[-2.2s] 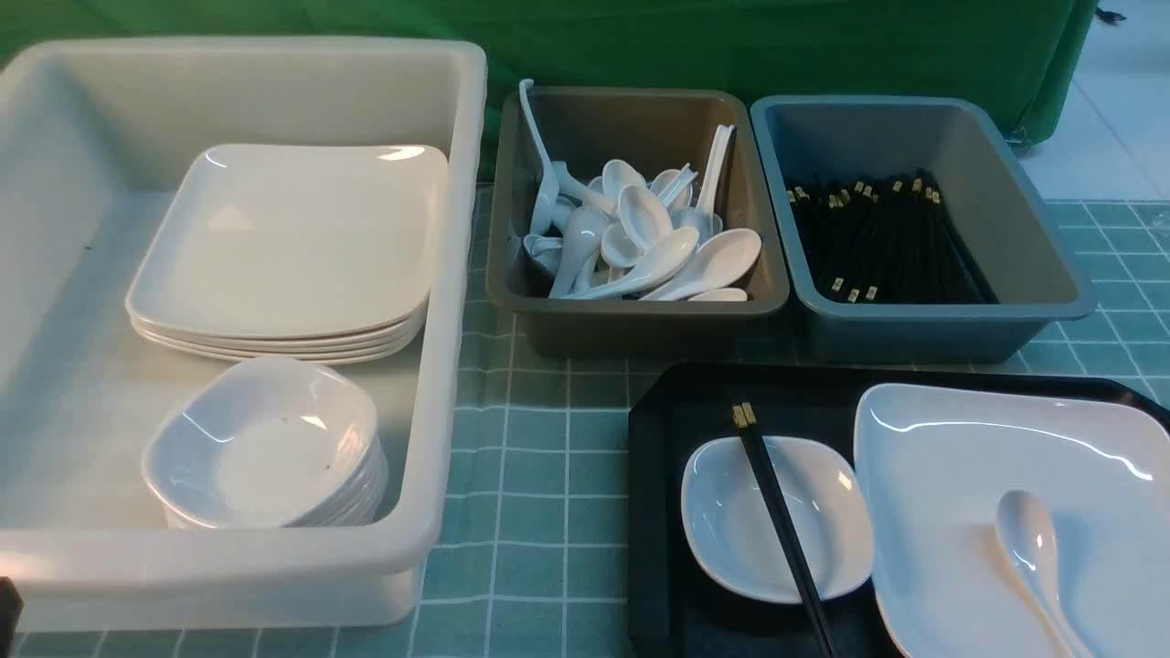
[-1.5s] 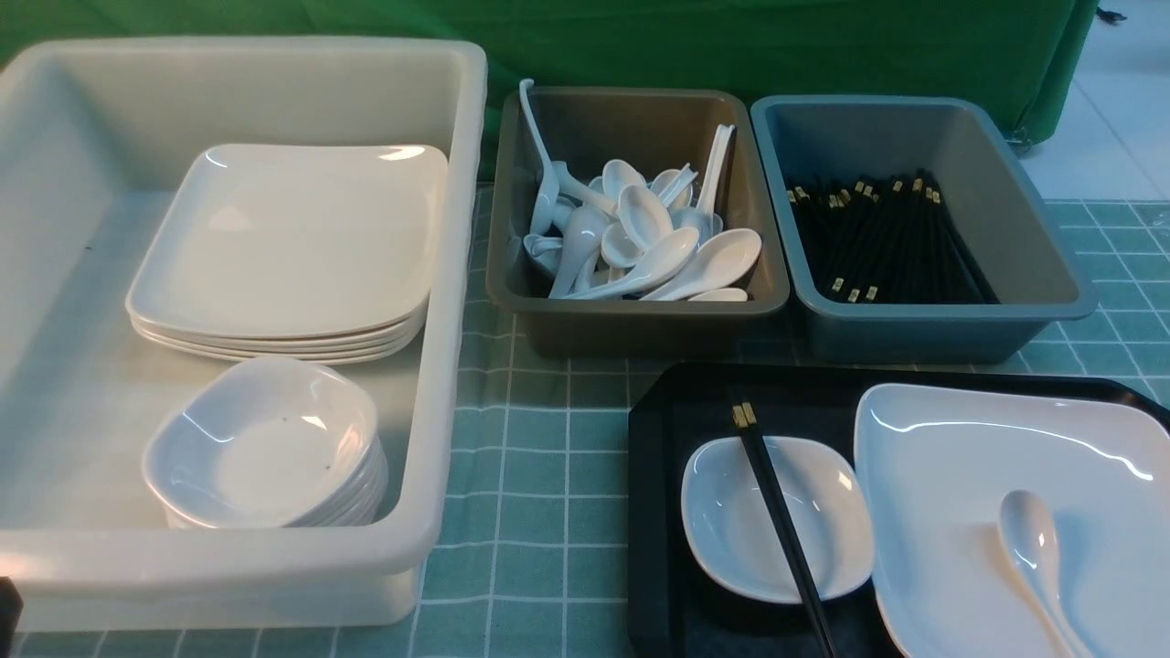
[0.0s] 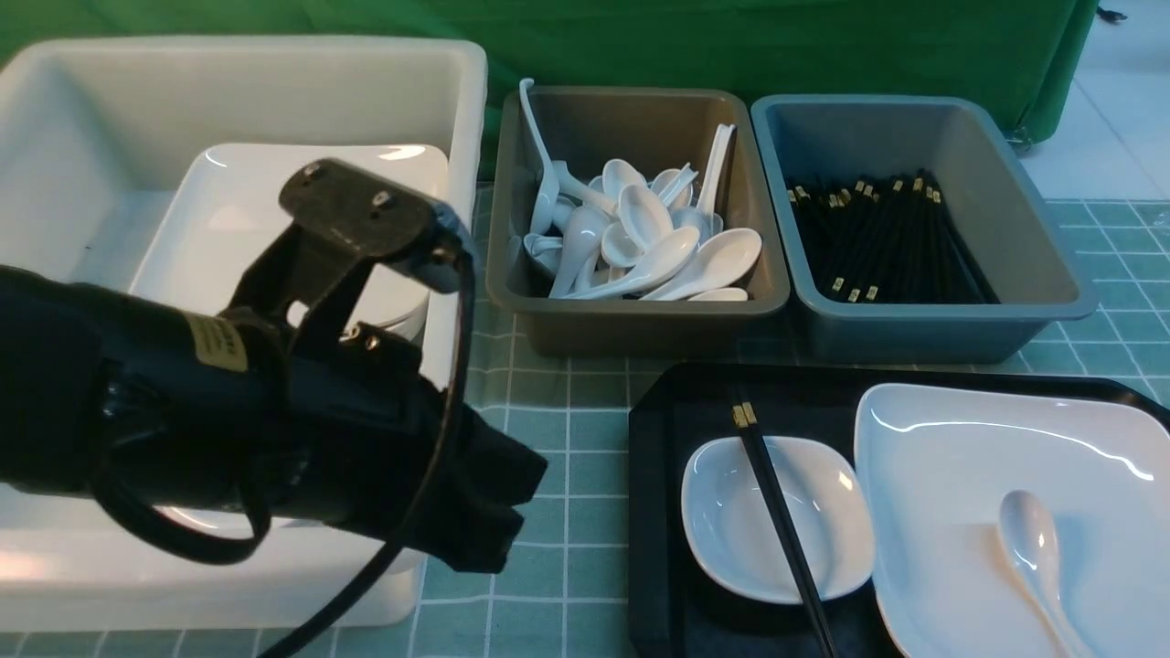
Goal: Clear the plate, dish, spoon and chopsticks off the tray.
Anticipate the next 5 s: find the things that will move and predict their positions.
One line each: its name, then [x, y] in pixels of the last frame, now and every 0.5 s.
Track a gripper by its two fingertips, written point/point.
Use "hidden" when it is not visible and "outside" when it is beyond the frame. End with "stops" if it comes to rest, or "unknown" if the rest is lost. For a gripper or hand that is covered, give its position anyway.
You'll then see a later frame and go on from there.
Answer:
white spoon: [1040, 572] [1040, 572] [1040, 572] [1043, 574] [1048, 578] [1042, 578] [864, 339] [686, 101] [653, 197] stops
robot's left gripper: [520, 470]/[523, 472] [537, 451]/[539, 453] [455, 339]/[458, 341] [396, 321]/[399, 324] [395, 314]/[398, 317] [394, 320]/[397, 323] [388, 310]/[391, 313] [381, 308]/[384, 311] [458, 444]/[461, 447] [656, 544]/[658, 546] [762, 430]/[764, 432]
robot's right gripper: outside outside [1077, 613]/[1115, 599] [1027, 635]/[1089, 626] [1029, 653]/[1088, 644] outside/[1078, 655] [945, 430]/[965, 424] [665, 110]/[698, 107] [770, 153]/[799, 142] [1060, 391]/[1080, 383] [869, 511]/[921, 499]

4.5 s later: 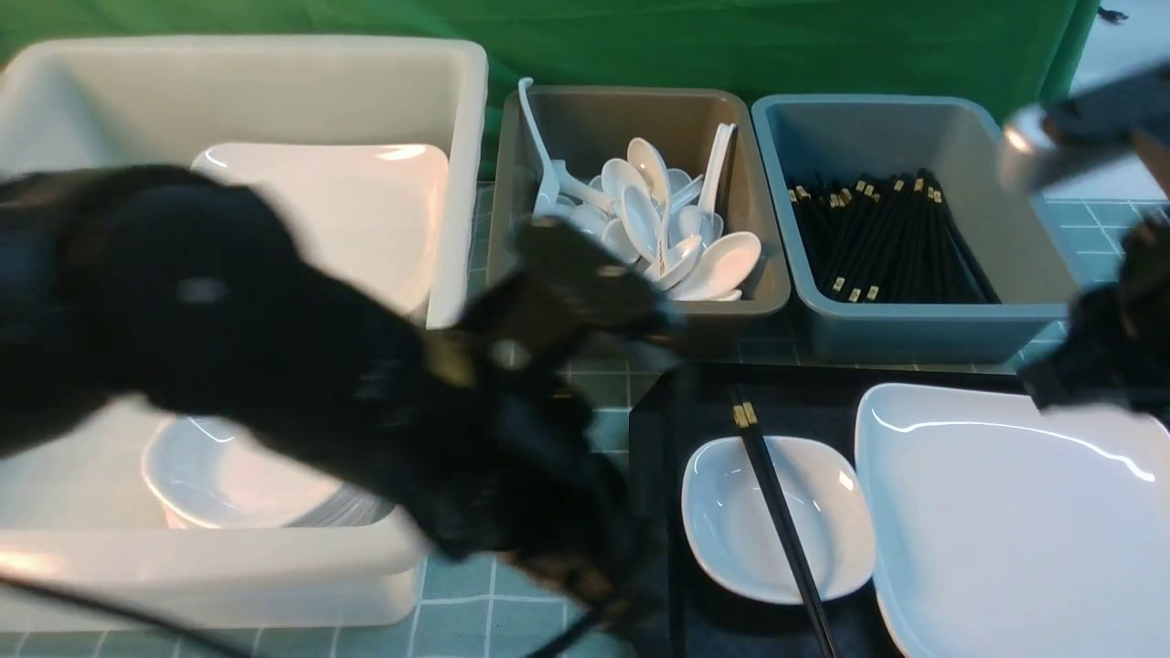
pair of black chopsticks: [786, 532] [786, 532] [789, 532] [825, 478] [912, 225] [901, 128] [892, 219] [890, 238] stops
small white dish: [777, 519] [777, 519] [777, 519] [777, 519] [777, 519] [777, 519] [777, 519] [777, 519] [777, 519] [773, 513] [600, 344]
robot's left gripper: [656, 544]/[658, 546] [762, 430]/[764, 432] [687, 422]/[689, 425] [652, 429]/[655, 432] [668, 372]/[670, 375] [663, 395]/[665, 398] [645, 460]/[647, 463] [769, 578]/[771, 590] [771, 546]/[758, 614] [764, 575]/[760, 593] [682, 405]/[682, 408]
robot's right gripper: [1060, 391]/[1080, 383] [869, 511]/[921, 499] [734, 499]/[788, 485] [759, 510]/[774, 505] [881, 121]/[897, 121] [875, 50]/[921, 62] [980, 30]/[988, 29] [1133, 288]/[1140, 286] outside outside outside

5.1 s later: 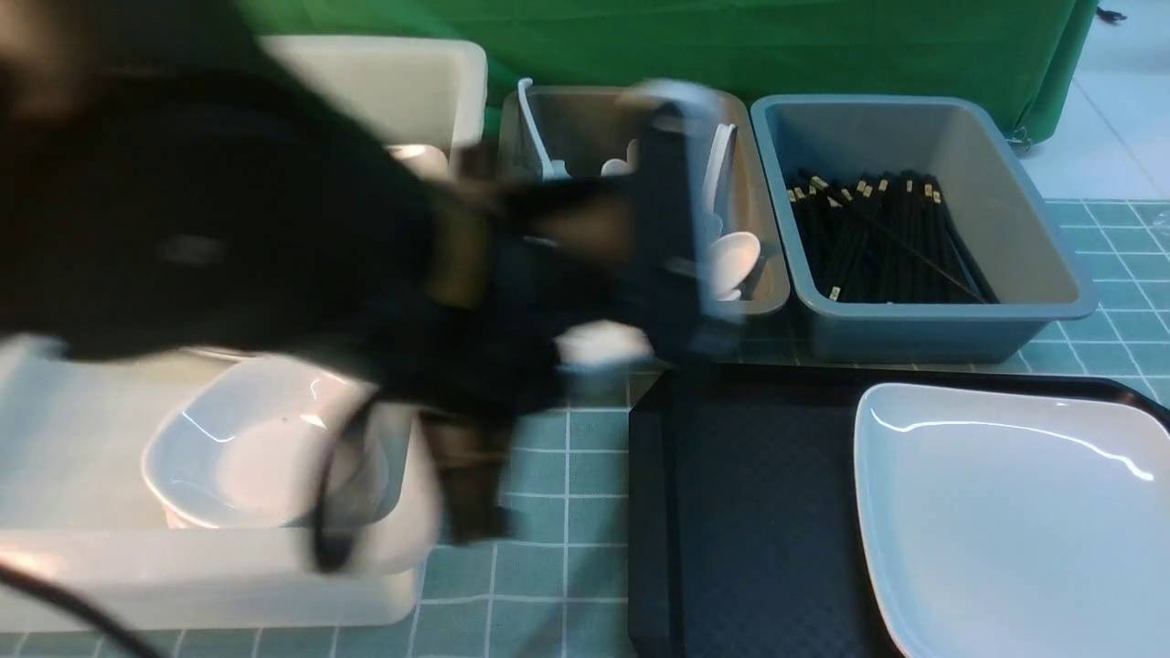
small white dish: [558, 302] [267, 430] [263, 432] stops
white square plate: [1027, 534] [1027, 534] [1027, 534] [1027, 534] [1027, 534] [1027, 534] [1027, 534] [1027, 534] [1012, 521] [983, 520] [962, 523]
robot's left gripper: [562, 380]/[562, 383] [272, 440]/[273, 442] [289, 458]/[302, 475] [377, 306]/[420, 357] [855, 571]/[841, 614] [917, 587]/[883, 655] [917, 612]/outside [916, 598]/[886, 642] [907, 618]/[899, 629] [910, 650]/outside [916, 639]/[914, 650]
robot's right gripper: outside outside outside [1036, 536]/[1078, 514] outside outside outside outside outside outside outside

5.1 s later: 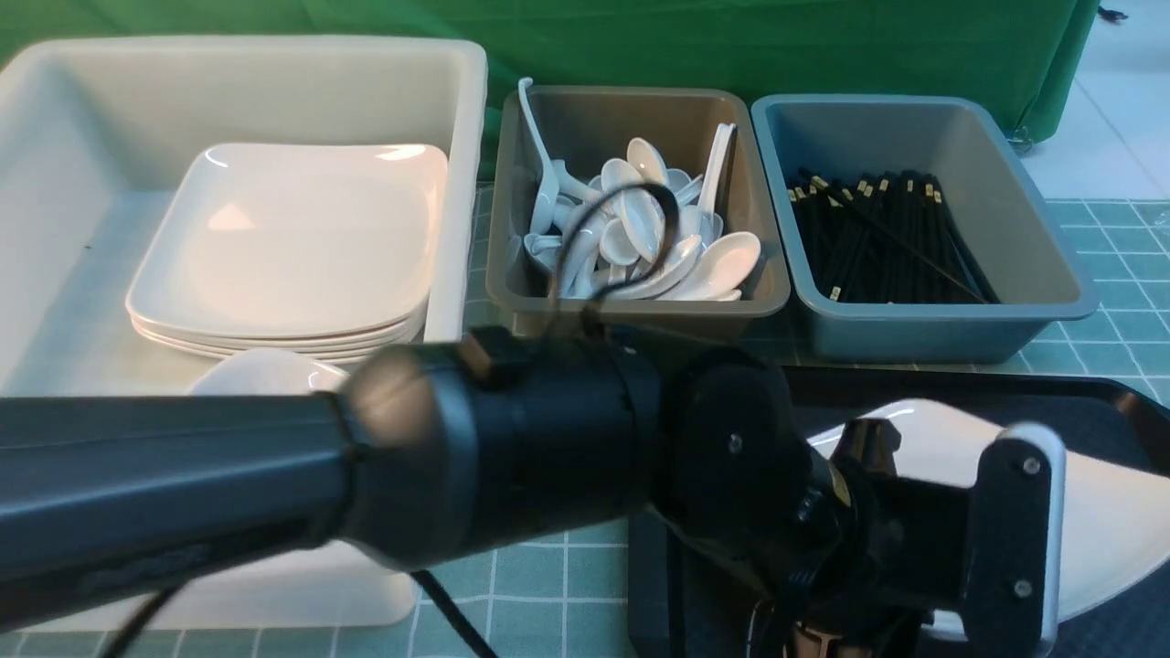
white square plate: [958, 523] [941, 490] [905, 356] [704, 91] [302, 37] [206, 141] [264, 199] [282, 214] [284, 224] stops
robot's left gripper: [926, 628]/[925, 636] [963, 563]/[962, 570] [898, 410]/[898, 418] [719, 149]/[720, 157] [385, 51]/[387, 58] [276, 151]/[279, 156] [339, 222]/[340, 226] [368, 242]/[369, 246] [365, 221]/[378, 264] [364, 221]/[392, 278] [283, 136]/[285, 137]
robot's right gripper: outside outside outside outside outside [1069, 229]/[1104, 207] [1022, 274]/[1054, 249] [1018, 293]/[1050, 269] [1024, 312]/[1056, 288] [1037, 323]/[1068, 299] [1157, 394]/[1165, 386]

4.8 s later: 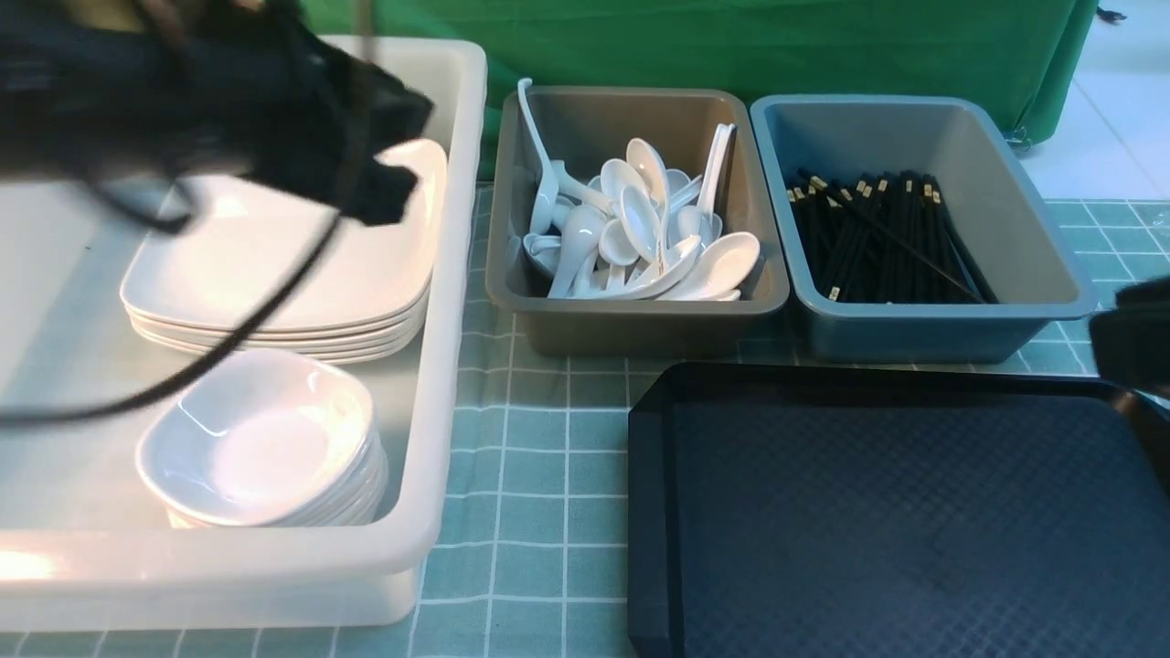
robot's left gripper: [388, 91]/[405, 104] [197, 381]/[199, 382] [215, 572]/[217, 573] [213, 574]/[215, 575] [213, 574]/[215, 576] [213, 574]/[215, 576] [160, 561]/[163, 563] outside [84, 616]/[87, 616] [93, 621]/[95, 621] [93, 621]/[96, 621]
robot's right gripper: [1107, 332]/[1134, 308] [1117, 477]/[1121, 475] [1100, 494]/[1108, 489] outside outside outside outside outside stops

